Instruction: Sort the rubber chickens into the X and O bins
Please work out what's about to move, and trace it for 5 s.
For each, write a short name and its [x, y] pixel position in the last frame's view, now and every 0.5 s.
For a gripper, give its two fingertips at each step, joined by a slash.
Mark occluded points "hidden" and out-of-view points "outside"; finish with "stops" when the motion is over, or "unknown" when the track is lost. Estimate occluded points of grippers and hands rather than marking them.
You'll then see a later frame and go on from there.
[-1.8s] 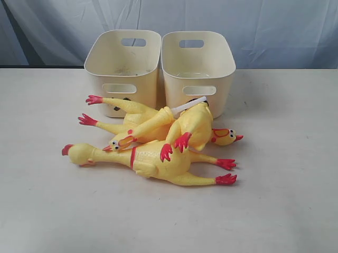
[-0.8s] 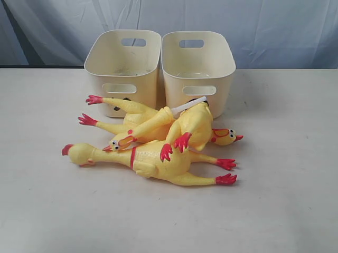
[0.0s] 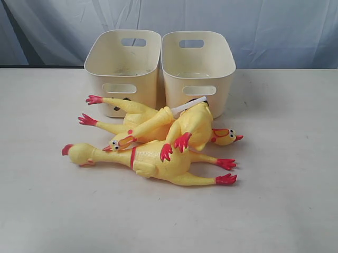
robot's left gripper: outside outside outside outside outside [35, 76]/[45, 79] [47, 64]/[57, 64] [52, 73]/[60, 75] [109, 98]/[113, 106] [131, 103]/[141, 124] [133, 107]/[146, 134]

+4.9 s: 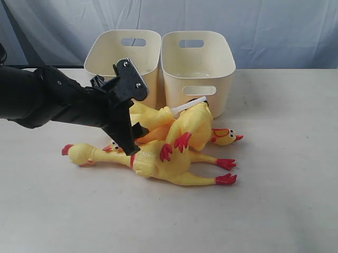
rubber chicken head with white tube: [148, 125] [148, 125] [147, 124] [148, 125] [150, 116] [141, 79] [133, 36] [128, 22] [128, 32] [130, 50] [132, 67]
robot's left gripper: [133, 105]/[147, 133] [132, 113]/[145, 138] [131, 116]/[142, 139] [136, 127]/[141, 138] [139, 122]/[143, 132] [134, 88]/[139, 97] [125, 33]/[132, 42] [124, 19]/[131, 24] [117, 41]/[123, 44] [116, 49]/[122, 52] [108, 45]/[128, 54]

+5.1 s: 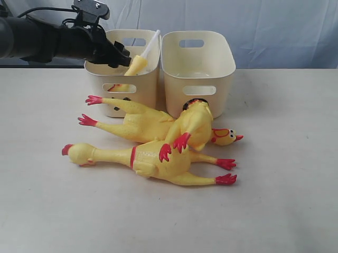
headless rubber chicken body: [191, 128] [191, 128] [191, 128] [191, 128] [191, 128] [191, 128] [191, 128] [191, 128] [191, 129] [191, 128] [192, 120]
robot's left gripper: [108, 45]/[128, 54] [108, 27]/[128, 36] [131, 65]/[139, 69] [166, 110]/[166, 110] [163, 121]/[183, 123] [173, 142]/[194, 141] [178, 141]/[198, 140] [185, 145]/[205, 145] [188, 156]/[198, 156] [190, 158]/[199, 157] [189, 142]/[198, 142]

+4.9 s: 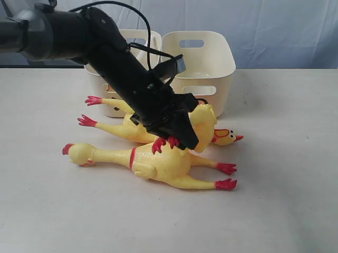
headless rubber chicken body: [192, 127] [189, 91] [170, 61] [146, 41] [126, 29] [125, 51] [122, 59] [118, 63] stops
robot's left gripper: [189, 149]/[198, 149] [183, 113]/[192, 114] [147, 54]/[156, 59] [124, 40]/[132, 44] [123, 43]/[130, 47] [113, 44]/[121, 48] [110, 40]/[124, 48] [114, 43]/[115, 44] [82, 35]/[82, 35] [33, 32]/[34, 32] outside

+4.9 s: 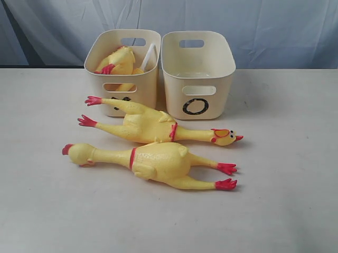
robot's right gripper: outside outside outside outside [278, 61]/[278, 61] [179, 102]/[179, 102] [114, 137]/[114, 136] [84, 158]/[94, 137] [93, 165]/[101, 144] [97, 166]/[104, 146] [101, 165]/[105, 156]

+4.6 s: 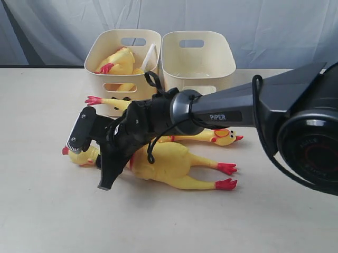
whole rubber chicken: [152, 164] [152, 166] [174, 134] [210, 79] [241, 32] [255, 21] [268, 9] [249, 6] [227, 22] [211, 31] [202, 48]
robot's right gripper: [98, 169]/[105, 149] [102, 165]/[105, 156] [82, 144]/[88, 136] [60, 64]/[69, 57] outside outside outside outside outside outside outside

